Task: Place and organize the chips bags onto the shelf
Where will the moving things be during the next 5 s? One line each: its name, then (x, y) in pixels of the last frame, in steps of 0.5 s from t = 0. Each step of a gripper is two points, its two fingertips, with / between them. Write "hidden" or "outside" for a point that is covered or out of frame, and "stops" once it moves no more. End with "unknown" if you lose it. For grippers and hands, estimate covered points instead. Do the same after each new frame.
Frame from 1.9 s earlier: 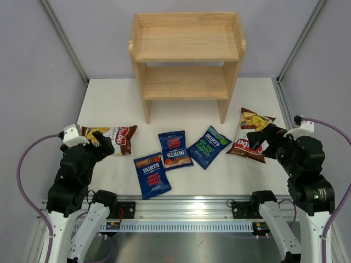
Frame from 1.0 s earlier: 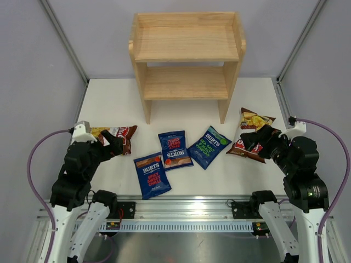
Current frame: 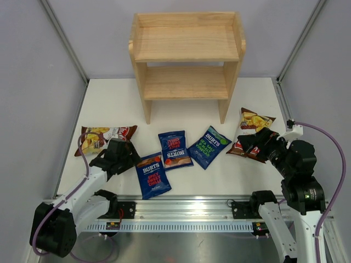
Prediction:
blue Burts sweet chilli chips bag: (152, 175) (152, 175) (154, 177) (149, 168) (138, 152) (135, 131) (137, 121) (141, 124) (143, 125) (145, 124) (157, 102)
robot's left gripper: (128, 167)/(141, 159) (135, 163)/(142, 160) (139, 163)/(139, 163) (137, 150)/(137, 150) (131, 135)/(131, 135) (127, 110)/(127, 110) (127, 102)/(127, 102) (134, 105)/(134, 105) (131, 107)/(131, 107) (123, 101)/(123, 101) (87, 101)/(106, 91)
robot's right gripper: (239, 136)/(255, 141) (238, 137)/(254, 141) (236, 137)/(251, 142) (215, 145)/(222, 149) (201, 153)/(205, 153) (170, 167)/(175, 163) (149, 145)/(153, 139) (142, 142)/(145, 136) (144, 139)/(145, 137) (150, 141)/(150, 140) (159, 134)/(160, 134)

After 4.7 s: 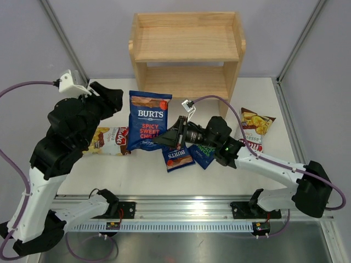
blue Burts sweet chilli chips bag: (148, 121) (166, 85) (173, 51) (173, 36) (171, 32) (170, 33) (170, 34) (166, 37) (160, 41) (153, 43) (152, 41)
robot's left gripper: (109, 95)/(120, 90) (87, 118)/(108, 110) (94, 137)/(115, 132) (101, 139)/(122, 136) (105, 138)/(125, 136) (107, 138)/(127, 136) stops
robot's right gripper: (153, 139)/(154, 138) (172, 113)/(173, 113) (175, 66)/(177, 66) (174, 56)/(176, 57) (168, 48)/(169, 48) (169, 44)/(175, 46) (175, 47)/(178, 47) (170, 53)/(172, 53) (164, 54)/(166, 54) (155, 53)/(160, 52) (155, 48)/(164, 46)

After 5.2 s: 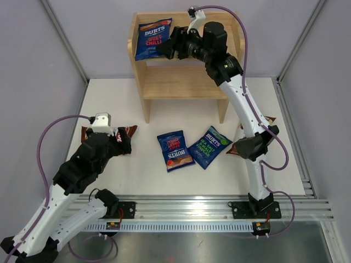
blue Burts sweet chilli chips bag: (175, 151) (175, 151) (175, 151) (176, 151) (176, 151) (176, 151) (172, 150) (159, 131) (153, 111) (155, 100) (156, 103)
robot's left gripper: (110, 139)/(129, 138) (110, 139)/(131, 138) (134, 145)/(151, 141) (149, 143)/(166, 139) (154, 143)/(169, 138) (161, 140)/(169, 136) (161, 138)/(162, 138) (149, 124)/(149, 124) (138, 95)/(138, 95) (136, 87)/(136, 87) (141, 92)/(141, 92)
robot's right gripper: (157, 48)/(169, 45) (167, 55)/(184, 51) (209, 104)/(228, 98) (218, 147)/(232, 139) (222, 155)/(234, 146) (219, 158)/(231, 149) (215, 157)/(226, 149) (196, 150)/(203, 149) (188, 140)/(188, 137) (177, 129)/(175, 122) (159, 125)/(159, 119)

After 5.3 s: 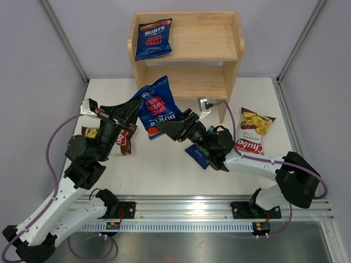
blue Burts sweet chilli chips bag: (157, 107) (159, 107) (163, 106) (170, 101) (187, 74) (198, 42) (192, 39) (189, 37) (190, 38) stops
robot's left gripper: (141, 97)/(141, 97) (140, 96)/(140, 96) (141, 96)/(141, 96) (118, 86)/(118, 83) (106, 110)/(113, 107) (110, 142)/(125, 143) (108, 145)/(127, 146) (106, 146)/(125, 147) stops
robot's right gripper: (156, 122)/(156, 119) (162, 125)/(162, 123) (171, 123)/(170, 121) (177, 120)/(177, 119) (196, 79)/(197, 79) (195, 48)/(197, 50) (188, 44)/(189, 46) (183, 42)/(185, 45) (184, 37)/(192, 50) (180, 39)/(193, 53) (186, 49)/(194, 59)

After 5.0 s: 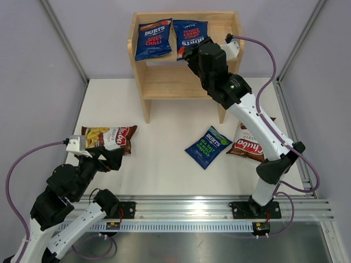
blue Burts sweet chilli chips bag: (192, 39) (192, 40) (188, 37) (188, 38) (187, 38) (186, 36) (186, 35) (186, 36) (187, 35) stops
robot's left gripper: (104, 146)/(123, 147) (104, 146)/(123, 147) (104, 146)/(122, 147) (104, 147)/(122, 148) (104, 147)/(122, 148) (103, 147)/(122, 148) (103, 147)/(122, 148) (113, 145)/(131, 146) (164, 138)/(180, 141) (193, 128)/(207, 133) (202, 131)/(213, 136)
robot's right gripper: (186, 49)/(194, 59) (187, 56)/(190, 60) (176, 53)/(183, 62) (178, 54)/(184, 61) (183, 54)/(184, 56) (178, 49)/(179, 51) (180, 46)/(189, 57) (183, 72)/(200, 78) (217, 138)/(235, 137) (226, 152)/(240, 148) (225, 159)/(238, 153)

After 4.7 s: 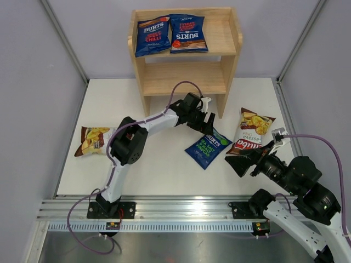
blue and green Burts salt and vinegar chips bag: (208, 147) (208, 147) (198, 151) (187, 146) (177, 129) (179, 119) (184, 118) (192, 120) (196, 124) (191, 132) (188, 137)
robot's left gripper: (200, 128)/(212, 133) (200, 135)/(209, 138) (199, 142)/(199, 142) (184, 141)/(184, 141) (166, 128)/(166, 128) (167, 118)/(167, 118) (171, 116)/(171, 116) (168, 117)/(168, 113) (163, 122)/(168, 120) (165, 127)/(166, 129) (160, 133)/(160, 133)
robot's right gripper: (226, 156)/(239, 150) (225, 160)/(238, 153) (223, 161)/(236, 155) (214, 158)/(227, 158) (196, 154)/(201, 151) (190, 145)/(192, 138) (188, 136)/(189, 133) (195, 135)/(196, 135) (200, 140)/(201, 139) (199, 149)/(199, 148) (199, 153)/(199, 152)

